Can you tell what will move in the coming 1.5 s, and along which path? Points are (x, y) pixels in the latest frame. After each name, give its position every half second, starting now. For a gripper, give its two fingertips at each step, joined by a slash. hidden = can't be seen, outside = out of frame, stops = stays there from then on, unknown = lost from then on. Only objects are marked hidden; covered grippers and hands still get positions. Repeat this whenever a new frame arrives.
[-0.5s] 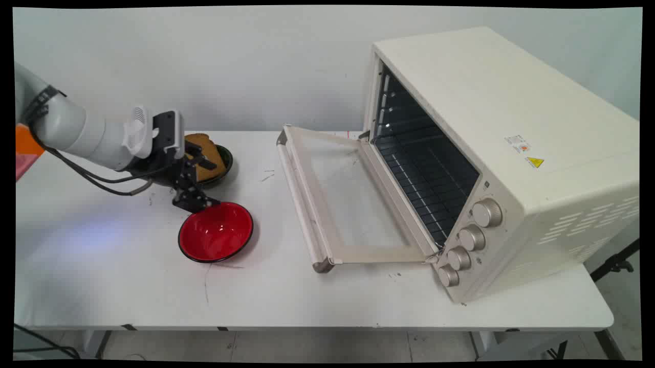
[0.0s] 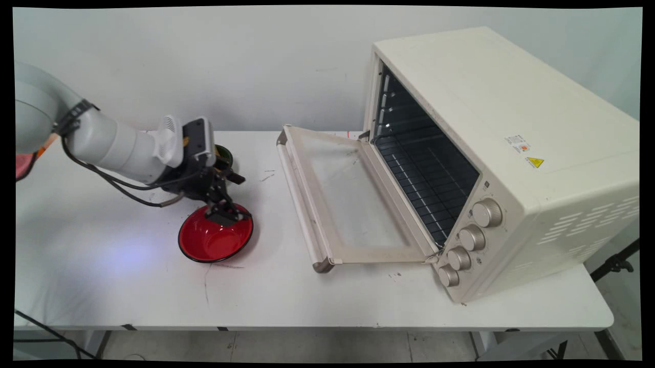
robot gripper: (249, 217)/(244, 181) (273, 217)/(271, 203) (291, 215)/(290, 206) (308, 213)/(307, 208)

